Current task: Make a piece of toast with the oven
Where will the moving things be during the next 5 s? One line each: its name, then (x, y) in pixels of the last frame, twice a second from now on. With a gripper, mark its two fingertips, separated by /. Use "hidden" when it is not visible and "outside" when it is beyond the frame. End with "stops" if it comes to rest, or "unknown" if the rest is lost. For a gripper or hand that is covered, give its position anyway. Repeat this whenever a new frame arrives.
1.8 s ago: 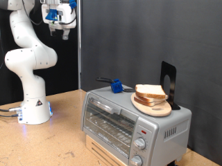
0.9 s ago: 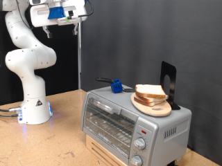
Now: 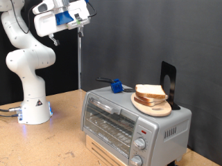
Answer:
glass oven door with handle: (109, 124) (109, 124) (109, 124) (109, 124) (109, 124) (109, 124) (109, 124) (108, 124) (104, 126) (101, 128) (97, 130)
gripper: (61, 44)/(78, 38) (66, 52)/(83, 46) (71, 60)/(88, 53) (75, 62)/(91, 55) (81, 64)/(96, 57) (83, 85)/(97, 79) (81, 98)/(96, 93) (79, 106)/(95, 100) (73, 108)/(90, 103) (65, 114)/(83, 110) (59, 119)/(77, 115)

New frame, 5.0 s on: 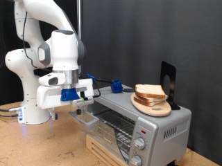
glass oven door with handle: (97, 130) (93, 135) (85, 155) stops
gripper: (59, 119)/(77, 115) (49, 121)/(67, 119) (37, 125)/(55, 125) (38, 128)/(55, 126) (34, 124)/(52, 118) (41, 105)/(59, 95) (53, 93)/(70, 81) (79, 71)/(88, 57) (88, 62)/(96, 55) (106, 49)/(107, 44) (110, 44)/(109, 40)

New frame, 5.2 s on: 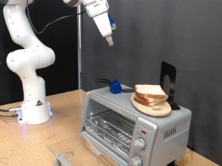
gripper: (111, 45)/(110, 41) (111, 45)/(110, 42) (114, 56)/(112, 53) (110, 68)/(108, 64) (110, 79)/(108, 75) (115, 82)/(112, 78) (116, 84)/(113, 80) (116, 89)/(113, 85) (117, 90)/(113, 85) stops

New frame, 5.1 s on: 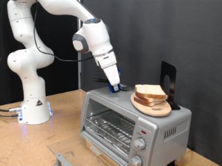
spatula with blue grip block: (116, 85) (115, 71) (112, 65) (107, 65) (101, 70) (94, 74) (93, 75) (92, 77) (89, 79) stops
gripper: (116, 89)/(114, 86) (116, 74)/(115, 71) (114, 68)/(114, 66) (100, 68)/(103, 65) (86, 76)/(89, 73) (88, 77)/(90, 74) (88, 78)/(91, 75) (86, 80)/(91, 77) (83, 82)/(87, 78) (83, 81)/(87, 77) (81, 82)/(85, 79)

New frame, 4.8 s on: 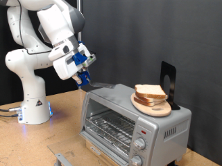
spatula with blue grip block: (88, 79) (92, 75) (100, 75) (103, 78) (105, 81) (107, 82) (108, 80) (109, 79) (110, 79) (112, 80) (116, 81)
gripper: (82, 82)/(86, 78) (87, 78)/(91, 74) (95, 77)/(99, 74) (98, 82)/(102, 79) (100, 86)/(104, 83) (102, 85)/(105, 82) (103, 82)/(106, 79) (103, 83)/(106, 79) (106, 80)/(109, 77) (106, 83)/(109, 80) (108, 85)/(112, 82)

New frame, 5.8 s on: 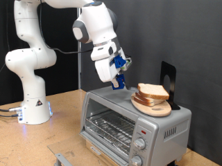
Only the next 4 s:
spatula with blue grip block: (122, 82) (128, 82) (127, 75) (117, 72) (103, 71) (90, 69) (76, 71) (65, 80) (57, 89)
slice of white bread: (153, 91) (156, 91) (156, 81) (145, 76) (131, 74) (117, 72) (102, 73) (92, 81) (85, 89)
gripper: (118, 85)/(121, 82) (123, 86)/(126, 82) (124, 78)/(127, 75) (116, 73)/(119, 70) (108, 73)/(111, 70) (86, 72)/(90, 69) (74, 71)/(78, 67) (61, 81)/(64, 77) (52, 97)/(54, 93)

